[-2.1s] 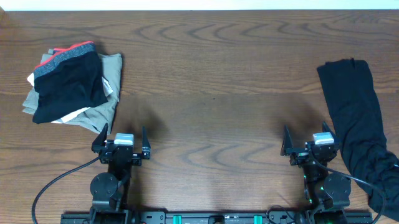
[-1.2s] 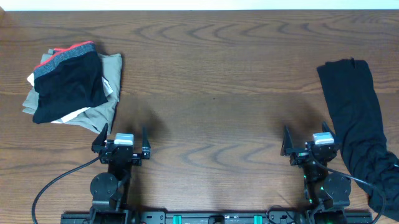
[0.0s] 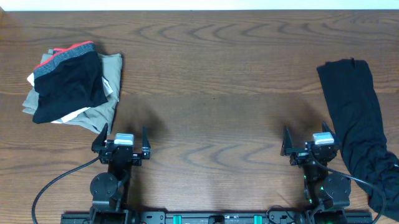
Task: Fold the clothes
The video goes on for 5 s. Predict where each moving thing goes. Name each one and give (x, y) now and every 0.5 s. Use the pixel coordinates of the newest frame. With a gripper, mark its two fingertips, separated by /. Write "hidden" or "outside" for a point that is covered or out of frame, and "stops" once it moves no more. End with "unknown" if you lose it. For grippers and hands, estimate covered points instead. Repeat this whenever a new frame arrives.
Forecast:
black T-shirt: (361, 129) (361, 129) (361, 129) (361, 129) (361, 129) (361, 129) (361, 129) (361, 129) (360, 127) (349, 109) (330, 86)
robot's right gripper: (286, 127)/(321, 123) (286, 127)/(321, 123) (286, 127)/(321, 123) (286, 127)/(321, 123) (286, 127)/(320, 123) (296, 128)/(331, 127) (300, 119)/(335, 125) (367, 127)/(392, 156) (357, 143)/(375, 167) (354, 152)/(354, 152) (311, 77)/(314, 80)

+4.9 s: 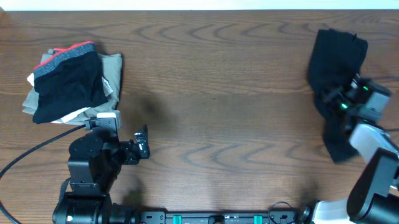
black T-shirt: (339, 90) (312, 79) (312, 79) (312, 80) (313, 79) (290, 99) (288, 99) (288, 99) (288, 99) (281, 98) (272, 96)
robot's left gripper: (112, 126)/(146, 126) (112, 126)/(146, 126) (113, 126)/(147, 126) (113, 126)/(147, 126) (113, 126)/(147, 126) (113, 126)/(147, 126) (116, 124)/(149, 122) (131, 121)/(162, 121) stops
robot's right gripper: (325, 89)/(326, 90) (297, 75)/(311, 88) (316, 84)/(334, 96) (316, 103)/(317, 103) (314, 90)/(314, 90) (228, 118)/(251, 105) (271, 112)/(296, 112) (262, 108)/(287, 109) (260, 104)/(278, 105) (268, 108)/(268, 108) (260, 89)/(260, 89)

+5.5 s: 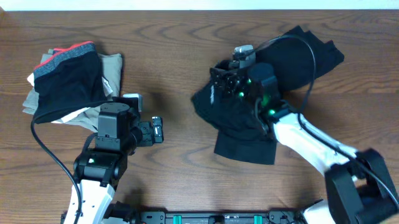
black T-shirt: (262, 94) (260, 93) (259, 93) (259, 93) (250, 92) (234, 92) (224, 91) stops
robot's left gripper: (131, 121)/(162, 120) (142, 119)/(171, 121) (201, 117)/(227, 127) (228, 134)/(252, 142) (216, 139)/(241, 144) (164, 115)/(186, 107) (166, 92)/(189, 91) (179, 97)/(203, 98) (182, 96)/(205, 94) stops
robot's right gripper: (212, 69)/(230, 65) (246, 81)/(275, 81) (294, 89)/(325, 98) (294, 94)/(325, 102) (294, 95)/(325, 103) (294, 98)/(325, 106) (292, 99)/(323, 107) stops

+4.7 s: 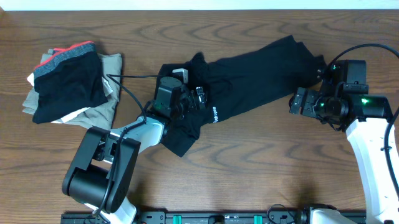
black T-shirt: (224, 91) (224, 91) (224, 91) (224, 91) (224, 94) (220, 106) (221, 112) stops
robot's left gripper: (185, 93)/(208, 91) (186, 95)/(209, 93) (189, 93)/(212, 91) (199, 96)/(201, 96) (207, 108)/(207, 108) (186, 153)/(186, 153) (183, 154)/(184, 155) stops
robot's right gripper: (292, 102)/(322, 110) (292, 102)/(321, 110) (292, 102)/(321, 110) (292, 102)/(321, 110) (296, 101)/(325, 109) (297, 101)/(327, 108) (287, 111)/(311, 117) (278, 120)/(297, 123) (282, 119)/(293, 122) (287, 123)/(287, 123) (291, 107)/(295, 108)

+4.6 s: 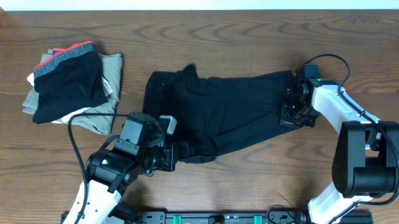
black T-shirt: (221, 112) (221, 112) (221, 112) (220, 110) (221, 110) (221, 110) (221, 110) (221, 110) (228, 110) (244, 111) (253, 112)
robot's left gripper: (181, 153)/(182, 153) (181, 153)/(182, 153) (181, 153)/(182, 153) (180, 153)/(181, 153) (180, 152)/(180, 153) (180, 152)/(181, 152) (180, 152)/(181, 152) (180, 152)/(181, 152) (180, 151)/(181, 151) (178, 121)/(179, 121) (161, 97)/(161, 97)
robot's right gripper: (287, 125)/(287, 125) (289, 106)/(296, 108) (277, 110)/(292, 111) (283, 108)/(283, 108) (293, 56)/(307, 60) (292, 91)/(310, 95) (287, 98)/(303, 102) (290, 100)/(297, 102) (296, 102)/(296, 102) (334, 91)/(334, 91) (393, 95)/(393, 95)

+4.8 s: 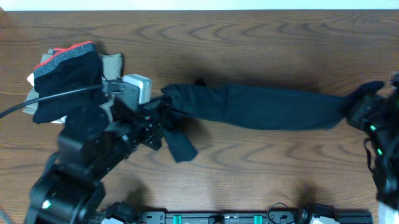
black T-shirt: (254, 111) (252, 113) (248, 80) (246, 50) (246, 85) (246, 107) stops
robot's left gripper: (169, 98)/(170, 99) (150, 82)/(151, 82) (180, 27)/(180, 27) outside (186, 108)/(187, 109) (193, 153)/(193, 153) (184, 121)/(184, 121) (183, 113)/(191, 114) (177, 116)/(193, 119) (199, 135)/(212, 138) (198, 144)/(215, 147)
robot's right gripper: (367, 95)/(367, 95) (396, 85)/(396, 85) (352, 49)/(352, 49) outside (353, 116)/(353, 116) (348, 137)/(348, 137) (348, 128)/(350, 129) (343, 127)/(350, 131) (342, 128)/(350, 132) (342, 128)/(345, 130) (329, 135)/(333, 137)

